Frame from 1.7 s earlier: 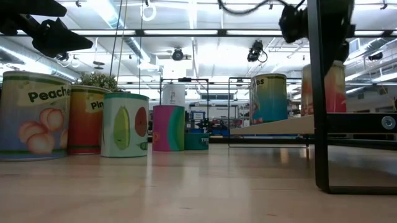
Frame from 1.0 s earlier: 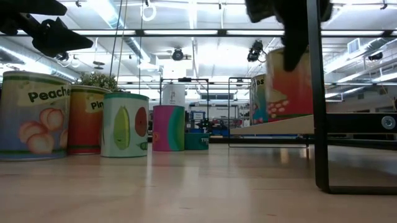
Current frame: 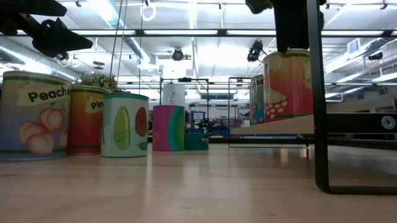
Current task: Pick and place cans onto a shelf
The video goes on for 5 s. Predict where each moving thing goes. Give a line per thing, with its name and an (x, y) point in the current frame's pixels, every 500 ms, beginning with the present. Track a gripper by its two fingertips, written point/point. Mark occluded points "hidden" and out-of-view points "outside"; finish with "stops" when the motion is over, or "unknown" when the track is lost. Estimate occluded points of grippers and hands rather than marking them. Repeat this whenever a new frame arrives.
red and yellow corn can: (292, 87) (292, 87) (292, 87) (292, 87) (292, 87) (292, 87) (292, 87) (284, 87) (267, 87) (193, 119) (174, 132)
blue and yellow can: (269, 100) (269, 100) (269, 100) (269, 100) (269, 100) hidden hidden hidden (294, 101) stops
white vegetable can: (125, 125) (125, 125) (125, 125) (125, 125) (125, 125) (125, 125) (125, 125) (125, 125) (125, 125) (113, 125) (106, 125)
robot's right gripper: (281, 52)/(292, 66) (251, 33)/(262, 46) (245, 54)/(266, 58) (250, 71)/(272, 70) (254, 83)/(278, 80) (268, 84)/(289, 77) (277, 84)/(294, 73) (290, 76)/(290, 64) (302, 92)/(298, 73) (302, 89)/(298, 71) (298, 90)/(294, 71)

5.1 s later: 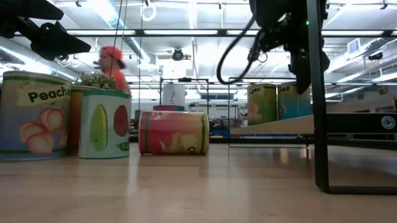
red and yellow corn can: (174, 133) (174, 133) (174, 133) (174, 133) (174, 132) (184, 110) (210, 66) (257, 65) (319, 71) (325, 69) (317, 64)
robot's left gripper: (91, 49)/(63, 17) (91, 49)/(63, 18) (92, 51)/(68, 19) (93, 51)/(69, 19) (91, 51)/(65, 17) (94, 50)/(72, 20) (94, 50)/(71, 19) (93, 52)/(69, 21) (99, 45)/(82, 13) (160, 55)/(165, 30) (223, 65)/(238, 43)
robot's right gripper: (300, 92)/(295, 73) (294, 81)/(293, 65) (207, 35)/(214, 50) (174, 92)/(181, 95) (198, 138)/(195, 127) (197, 137)/(192, 131) (235, 55)/(232, 63) (283, 57)/(273, 66) (355, 55)/(342, 65) (366, 59)/(348, 67) (355, 54)/(336, 68)

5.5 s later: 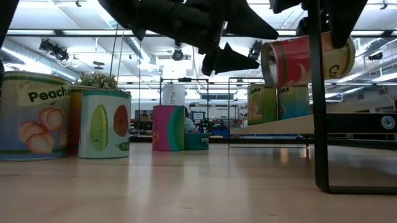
red and yellow corn can: (308, 59) (308, 61) (307, 74) (295, 89) (284, 95) (282, 97) (272, 99) (266, 101) stops
robot's left gripper: (261, 65)/(280, 35) (254, 78)/(274, 54) (236, 48)/(250, 22) (207, 57)/(211, 42) (187, 57)/(190, 49) (169, 68)/(168, 63) (142, 47)/(136, 34) (138, 43)/(132, 28) (133, 55)/(125, 41) (103, 67)/(89, 56) (80, 55)/(57, 25)
robot's right gripper: (337, 50)/(320, 66) (314, 27)/(299, 47) (315, 47)/(303, 55) (301, 70)/(292, 73) (281, 70)/(275, 69) (297, 53)/(288, 47) (291, 81)/(286, 66) (273, 67)/(273, 56) (218, 22)/(223, 28) (224, 27)/(228, 36) (212, 26)/(218, 34)

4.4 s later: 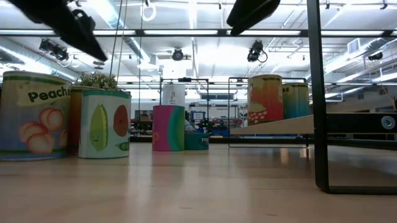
peaches can: (34, 116) (34, 116) (34, 116) (34, 116) (35, 116) (25, 103) (59, 57) (165, 52) (247, 63) (281, 78) (283, 87)
robot's left gripper: (107, 61)/(92, 48) (86, 65)/(67, 41) (1, 66)/outside (8, 113)/outside (44, 117)/(24, 119) (43, 116)/(28, 116) (77, 68)/(41, 32) (181, 54)/(184, 23) (241, 73)/(257, 54) (282, 84)/(299, 70) (276, 80)/(297, 73)
robot's right gripper: (227, 27)/(232, 36) (212, 26)/(219, 34) (212, 22)/(218, 31) (210, 19)/(217, 29) (209, 18)/(216, 28) (212, 27)/(218, 36) (225, 6)/(227, 19) outside/(260, 8) outside/(279, 2) outside/(281, 3) outside/(280, 3)

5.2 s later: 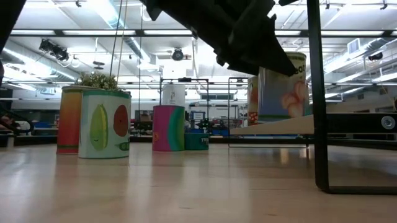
peaches can: (282, 89) (284, 69) (287, 82) (288, 71) (288, 81) (288, 85) (287, 87) (287, 87) (287, 87) (289, 88) (293, 88)
robot's left gripper: (275, 76)/(295, 72) (278, 45)/(297, 37) (285, 63)/(303, 54) (284, 52)/(303, 40) (282, 64)/(303, 48) (282, 65)/(301, 52) (283, 65)/(301, 52) (286, 54)/(304, 41) (249, 24)/(255, 1) (196, 51)/(196, 44) (159, 17)/outside
robot's right gripper: outside/(280, 3) outside/(279, 3) outside/(278, 1) outside/(278, 1) outside/(278, 1) outside/(278, 1) outside/(278, 1) outside outside (259, 10)/(259, 26) (246, 50)/(251, 52)

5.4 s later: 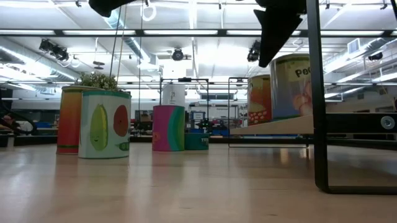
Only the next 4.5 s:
peaches can: (297, 89) (302, 90) (307, 90) (305, 92) (291, 93) (280, 94) stops
red pineapple can: (82, 120) (82, 120) (82, 120) (82, 120) (82, 120) (82, 120) (82, 120) (82, 120) (87, 120) (92, 120)
robot's left gripper: outside outside outside outside outside (133, 1)/outside (105, 48)/(87, 27) (49, 104)/(25, 101) (93, 108)/(78, 105) (101, 111)/(91, 109)
robot's right gripper: (261, 68)/(266, 61) (284, 71)/(287, 60) (285, 41)/(289, 39) (332, 58)/(333, 55) (325, 85)/(327, 84) (307, 80)/(311, 81) (287, 34)/(292, 45) (282, 20)/(285, 33) (275, 10)/(277, 27) (274, 9)/(276, 26)

